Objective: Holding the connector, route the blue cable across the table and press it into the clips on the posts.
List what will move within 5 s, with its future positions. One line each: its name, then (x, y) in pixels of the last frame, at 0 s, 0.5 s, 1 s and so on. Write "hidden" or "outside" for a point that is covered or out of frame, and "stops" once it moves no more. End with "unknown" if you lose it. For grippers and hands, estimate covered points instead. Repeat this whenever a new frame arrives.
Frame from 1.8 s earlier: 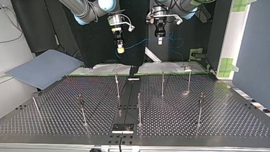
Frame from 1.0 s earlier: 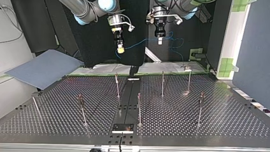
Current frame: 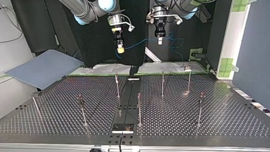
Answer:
blue cable: (159, 44) (160, 44) (160, 44) (160, 43) (160, 43) (160, 43) (161, 44) (161, 47) (162, 52) (168, 53) (176, 54)
robot's left gripper: (159, 43) (159, 43) (159, 43) (161, 42) (161, 42) (161, 42) (161, 43) (164, 48) (167, 56) (179, 58) (190, 57)
robot's right gripper: (122, 50) (122, 50) (122, 50) (121, 50) (121, 50) (121, 50) (122, 50) (125, 54) (131, 63) (133, 63) (141, 64)

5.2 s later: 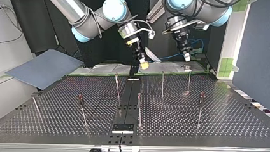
blue cable: (179, 54) (184, 61) (188, 69) (190, 77) (194, 83) (197, 85) (200, 87) (202, 91) (203, 92) (203, 92) (204, 97)
robot's left gripper: (187, 60) (194, 66) (203, 77) (206, 86) (209, 93) (215, 95) (218, 99) (221, 105) (225, 110) (223, 114) (229, 119)
robot's right gripper: (145, 65) (148, 70) (151, 75) (155, 84) (158, 92) (163, 90) (162, 91) (165, 94) (163, 98) (163, 96) (163, 104)

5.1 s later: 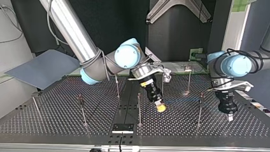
blue cable: (204, 98) (203, 98) (202, 97) (202, 94) (201, 94) stops
robot's left gripper: (231, 119) (230, 119) (229, 114) (230, 103) (215, 88) (205, 84) (204, 87) (195, 91) (191, 95) (189, 103) (191, 104)
robot's right gripper: (162, 105) (158, 107) (158, 104) (161, 101) (161, 100) (160, 100) (159, 101) stops

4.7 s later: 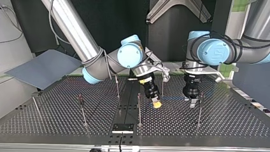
blue cable: (199, 95) (199, 94) (195, 90) (190, 84) (187, 80) (185, 79) (183, 78) (183, 78) (182, 78) (181, 80) (181, 81)
robot's left gripper: (189, 103) (191, 103) (190, 92) (183, 80) (176, 70) (172, 70) (169, 71) (171, 75) (172, 80) (174, 87) (176, 91)
robot's right gripper: (157, 101) (157, 101) (157, 98) (154, 89) (151, 79) (148, 72) (143, 69) (141, 74) (136, 77) (132, 80) (130, 82)

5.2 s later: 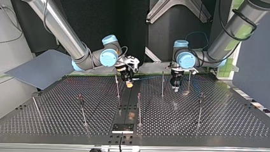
robot's left gripper: (175, 89) (171, 82) (171, 71) (162, 69) (149, 72) (150, 74) (149, 78) (149, 82) (151, 81) (150, 80) (153, 81)
robot's right gripper: (131, 82) (129, 83) (129, 83) (127, 83) (126, 84) (125, 84) (125, 84) (124, 84) (124, 85) (124, 85) (121, 89)

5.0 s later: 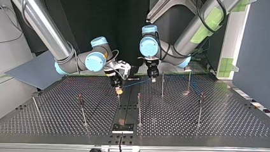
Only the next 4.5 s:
blue cable: (177, 78) (175, 80) (172, 86) (172, 88) (171, 90) (171, 92) (172, 96) (171, 99) stops
robot's left gripper: (153, 81) (152, 82) (149, 87) (147, 92) (149, 97) (151, 102) (152, 109) (159, 113) (158, 111) (158, 104)
robot's right gripper: (121, 89) (116, 90) (112, 91) (113, 91) (113, 94) (113, 97) (111, 99) (104, 107) stops

